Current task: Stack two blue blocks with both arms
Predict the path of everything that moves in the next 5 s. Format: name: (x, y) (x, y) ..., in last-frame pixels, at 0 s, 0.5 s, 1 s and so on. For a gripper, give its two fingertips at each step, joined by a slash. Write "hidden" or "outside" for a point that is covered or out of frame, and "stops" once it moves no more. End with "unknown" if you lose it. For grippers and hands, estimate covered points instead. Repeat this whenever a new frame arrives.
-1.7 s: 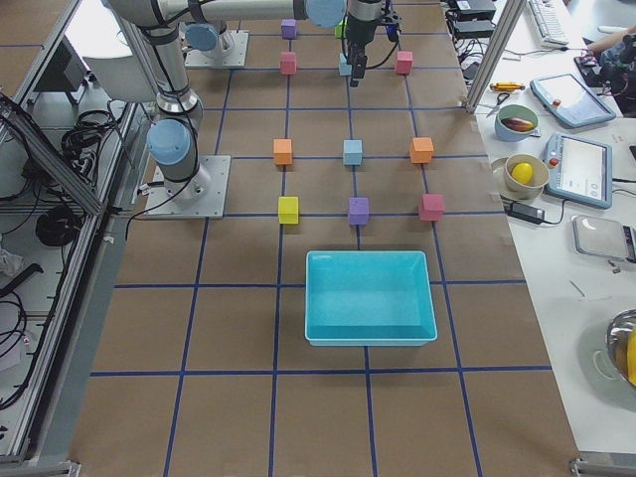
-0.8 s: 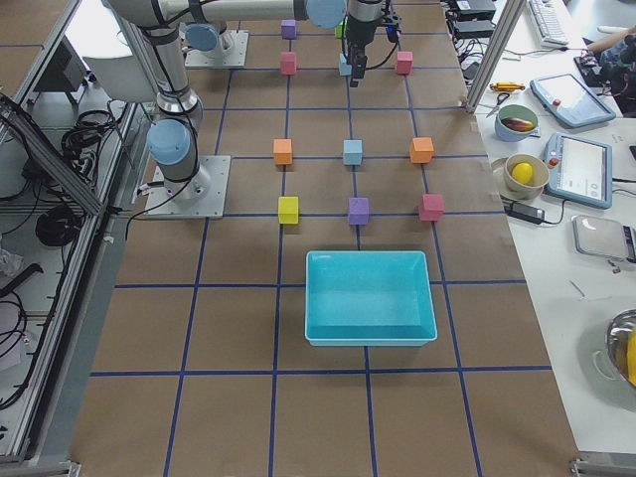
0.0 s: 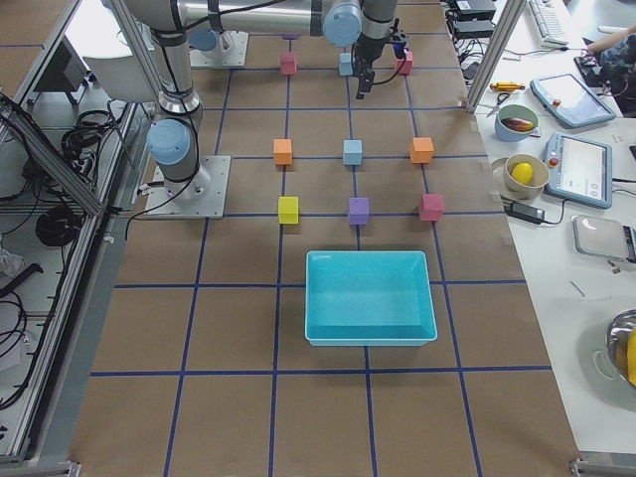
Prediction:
light blue block: (353, 152) (353, 152) (353, 152) (353, 152) (353, 151) (347, 131) (338, 106) (318, 91) (315, 95) (313, 100) (313, 101)
light blue block: (346, 64) hidden hidden hidden hidden hidden hidden (355, 52) (354, 49) (353, 47) hidden
robot's left gripper: (336, 8)/(331, 19) (342, 28)/(338, 40) (347, 42)/(343, 53) (352, 50)/(349, 61) (349, 52)/(345, 64) (349, 52)/(346, 64) (351, 54)/(349, 61) (356, 47)/(355, 55) (357, 48)/(356, 55) (355, 45)/(354, 52) (353, 41)/(351, 48)
robot's right gripper: (355, 75)/(358, 96) (374, 102)/(378, 122) (366, 123)/(370, 143) (353, 135)/(356, 155) (353, 141)/(355, 155) (354, 125)/(355, 137) (335, 90)/(333, 100) (321, 82)/(320, 91) (316, 90)/(315, 99) (313, 93)/(312, 102) (317, 88)/(316, 102)

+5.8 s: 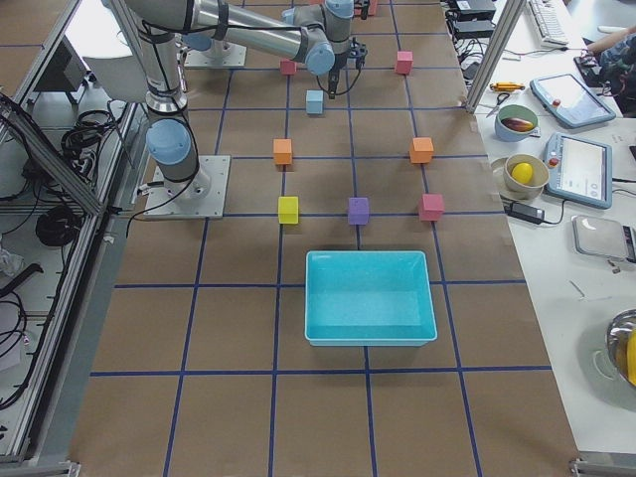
light blue block: hidden (334, 66) (328, 73) (321, 81) (317, 85) stops
robot's left gripper: (348, 47)/(346, 55) (336, 59)/(334, 67) (327, 72)/(325, 80) (321, 78)/(319, 86) (318, 81)/(316, 89) (317, 82)/(315, 90) (316, 80)/(312, 94) (318, 44)/(314, 57) (333, 24)/(329, 36) outside/(340, 7) outside
robot's right gripper: (338, 79)/(335, 98) (348, 74)/(346, 94) (356, 67)/(353, 87) (354, 62)/(350, 83) (354, 63)/(350, 83) (343, 63)/(340, 82) stops

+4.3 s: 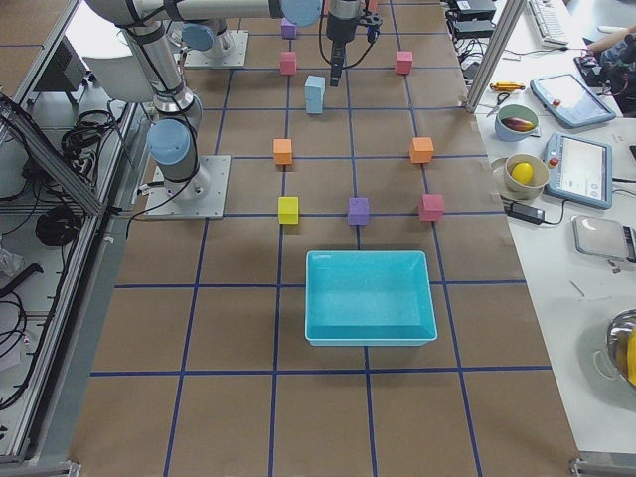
robot's left gripper: (342, 3)/(339, 15) outside outside outside outside outside outside outside outside outside outside

